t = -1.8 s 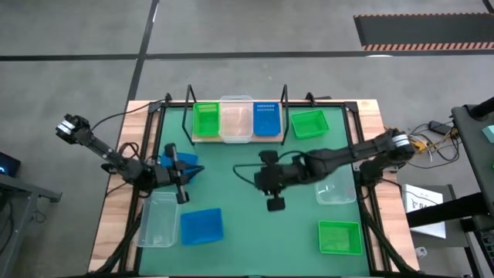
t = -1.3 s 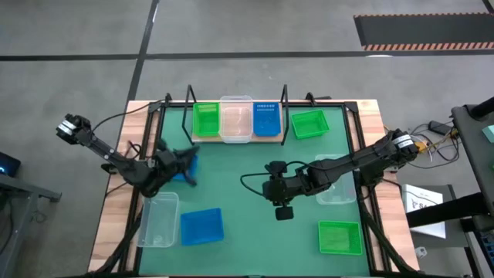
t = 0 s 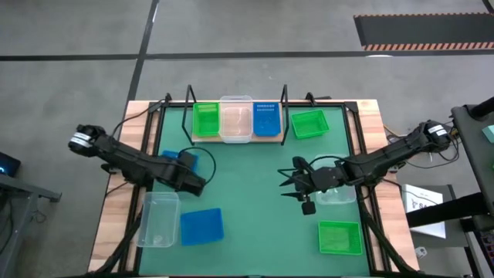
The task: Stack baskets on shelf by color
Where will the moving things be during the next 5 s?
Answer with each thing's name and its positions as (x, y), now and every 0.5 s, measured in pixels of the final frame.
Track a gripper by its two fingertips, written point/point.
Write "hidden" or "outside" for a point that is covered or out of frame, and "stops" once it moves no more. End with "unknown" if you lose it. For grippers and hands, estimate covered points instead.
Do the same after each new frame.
blue plastic basket: (178, 166) (178, 166) (192, 169) (234, 179) (243, 179) (243, 179) (243, 179) (243, 179) (248, 159) (260, 123) (266, 115)
robot's left gripper: (187, 172)/(187, 172) (189, 175)/(194, 179) (206, 180)/(208, 182) (242, 194)/(242, 195) (240, 195)/(240, 199) (237, 185)/(236, 193) (225, 177)/(224, 185) stops
robot's right gripper: (281, 195)/(279, 187) (280, 193)/(279, 186) (280, 192)/(279, 184) (280, 192)/(279, 185) (271, 197)/(271, 190) (252, 204)/(251, 197) (242, 202)/(241, 196) (242, 199)/(242, 198) (250, 179)/(250, 179) (258, 134)/(258, 134) (262, 125)/(262, 125)

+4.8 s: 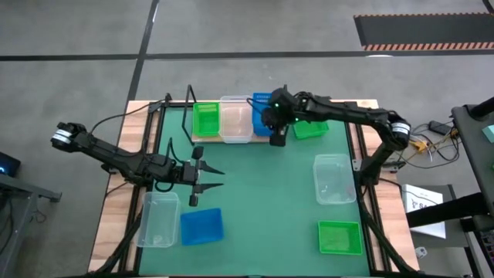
robot's left gripper: (224, 175)/(224, 183) (225, 175)/(224, 183) (225, 175)/(224, 183) (226, 178)/(225, 186) (234, 195)/(233, 203) (239, 203)/(238, 210) (227, 224)/(227, 230) (211, 236)/(212, 243) (192, 241)/(195, 247) (153, 251)/(153, 259) (156, 242)/(155, 254)
robot's right gripper: (262, 124)/(262, 124) (262, 127)/(262, 127) (266, 131)/(266, 125) (272, 168)/(271, 163) (279, 186)/(277, 182) (279, 188)/(278, 184) (278, 191)/(277, 187) (277, 190)/(276, 187) (277, 188)/(276, 185) stops

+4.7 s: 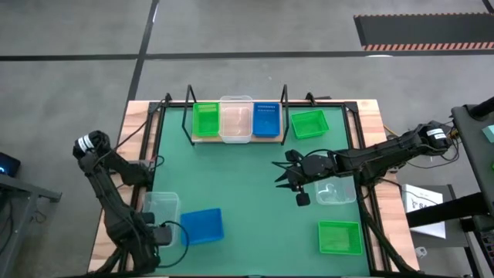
blue plastic basket: (202, 226) (202, 226) (203, 226) (207, 227) (221, 224) (229, 221) stops
clear plastic basket: (159, 219) (159, 220) (160, 226) (165, 245) (173, 244) (180, 246) (180, 239) (174, 205) (173, 198) stops
robot's left gripper: (150, 246)/(149, 257) (159, 240)/(159, 251) (162, 252)/(162, 252) (166, 256)/(166, 256) (169, 244)/(169, 244) (178, 239)/(178, 239) (181, 239)/(181, 239) (173, 229)/(173, 229) (175, 230)/(175, 230) (188, 222)/(188, 226) (188, 215)/(190, 225)

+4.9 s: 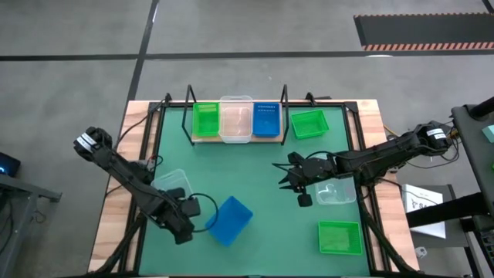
clear plastic basket: (173, 198) (174, 198) (196, 181) (232, 151) (237, 109) (236, 110) stops
robot's left gripper: (189, 215)/(191, 224) (187, 219)/(187, 219) (196, 202)/(196, 202) (222, 169)/(222, 169) (233, 128)/(233, 128) (236, 128)/(236, 128) (237, 129)/(237, 129) (237, 128)/(237, 130) (234, 132)/(234, 137) (226, 160)/(226, 163) (213, 152)/(213, 154)
robot's right gripper: (279, 188)/(278, 184) (279, 188)/(278, 184) (279, 188)/(278, 185) (285, 192)/(284, 188) (296, 196)/(295, 192) (300, 194)/(299, 191) (300, 194)/(299, 191) (299, 194)/(299, 190) (294, 188)/(294, 184) (281, 158)/(281, 158) (252, 143)/(252, 136)

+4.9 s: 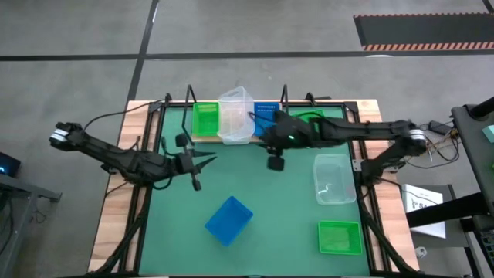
robot's left gripper: (216, 154)/(216, 156) (205, 149)/(206, 151) stops
robot's right gripper: (257, 144)/(258, 139) (230, 138)/(230, 127) (233, 136)/(233, 126) (234, 133)/(234, 128) (233, 126)/(233, 126) (227, 127)/(227, 127) (227, 123)/(227, 123) (234, 125)/(234, 125) (235, 125)/(235, 125) (235, 128)/(235, 124) (242, 133)/(242, 126)

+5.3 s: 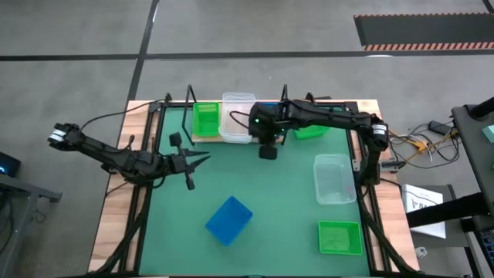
robot's left gripper: (209, 153)/(210, 155) (210, 152)/(210, 155) (210, 153)/(210, 155) (210, 153)/(211, 155) (201, 146)/(201, 146) (206, 131)/(206, 131) (207, 127)/(207, 127) (203, 130)/(203, 130) (198, 132)/(198, 132) (202, 135)/(202, 135) (204, 136)/(204, 136)
robot's right gripper: (258, 140)/(258, 137) (268, 138)/(268, 138) (272, 131)/(272, 131) (267, 154)/(267, 154) (269, 193)/(269, 193) (276, 197)/(276, 197) (280, 204)/(280, 204) stops

